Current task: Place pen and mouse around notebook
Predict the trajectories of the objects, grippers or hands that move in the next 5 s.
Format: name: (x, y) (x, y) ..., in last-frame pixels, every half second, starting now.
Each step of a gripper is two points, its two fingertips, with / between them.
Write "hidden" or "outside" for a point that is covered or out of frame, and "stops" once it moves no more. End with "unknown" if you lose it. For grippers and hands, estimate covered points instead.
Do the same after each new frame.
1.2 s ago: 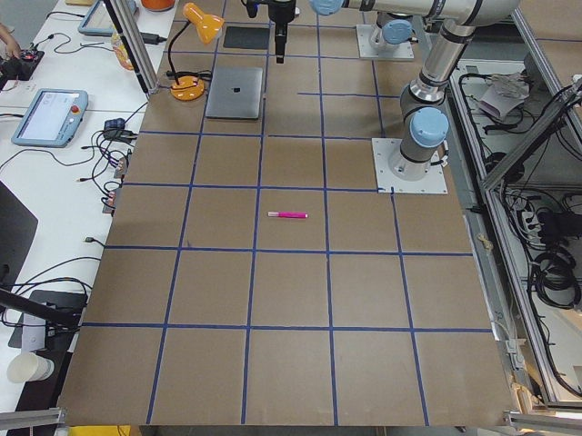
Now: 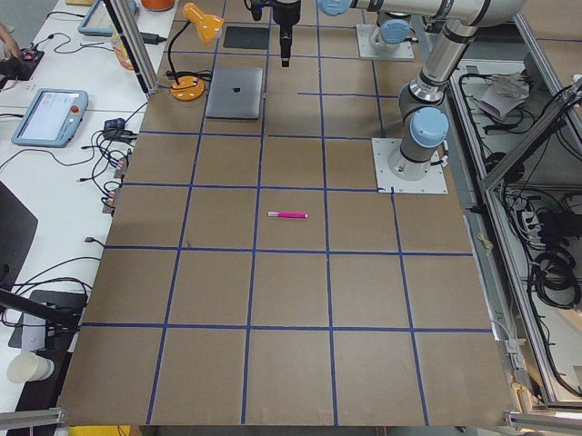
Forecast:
pink pen: (287, 215) (287, 215) (287, 215) (287, 215) (288, 208) (289, 201) (290, 193) (289, 158) (288, 124) (288, 91) (292, 92)
white computer mouse: hidden hidden (288, 11) (288, 11) (288, 11) (288, 11) (288, 11) (286, 9) (283, 7) (280, 5) (264, 12)
left gripper: outside outside outside (275, 10)/(275, 2) (277, 12)/(277, 4) (278, 14)/(278, 7) (280, 16)/(280, 9) (278, 14)/(278, 7) (275, 12)/(276, 5) (272, 10)/(273, 4) (255, 16)/(257, 10)
right gripper: (286, 66)/(286, 57) (286, 152)/(286, 140) (286, 211)/(287, 198) (286, 226)/(287, 212) (289, 217)/(289, 205) (291, 208)/(290, 199) (293, 198)/(292, 192) (292, 161)/(290, 157) (291, 125)/(288, 122) (290, 90)/(286, 88) (295, 91)/(290, 89)

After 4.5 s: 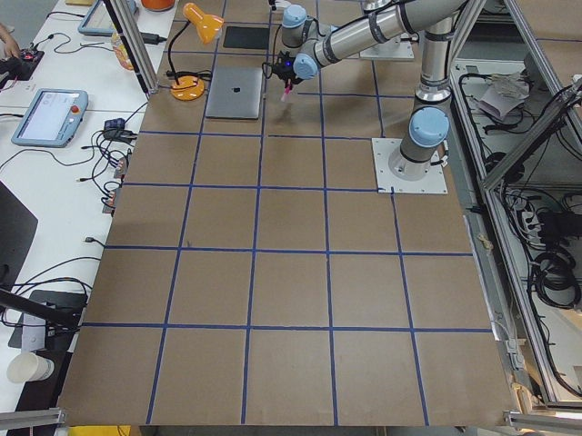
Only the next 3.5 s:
white computer mouse: (281, 5) (265, 11) (251, 17) (248, 23) (245, 30) (243, 35) stops
left gripper: (273, 10)/(274, 4) (256, 16)/(257, 9) (241, 21)/(243, 15) (238, 23)/(240, 16) (234, 25)/(236, 17) (232, 26)/(234, 18) outside outside
right gripper: (290, 90)/(286, 88) (294, 91)/(290, 89) (298, 92)/(294, 90) (296, 83)/(294, 79) (294, 73)/(294, 66) (290, 67)/(292, 58) (285, 67)/(285, 58) (283, 68)/(283, 59)

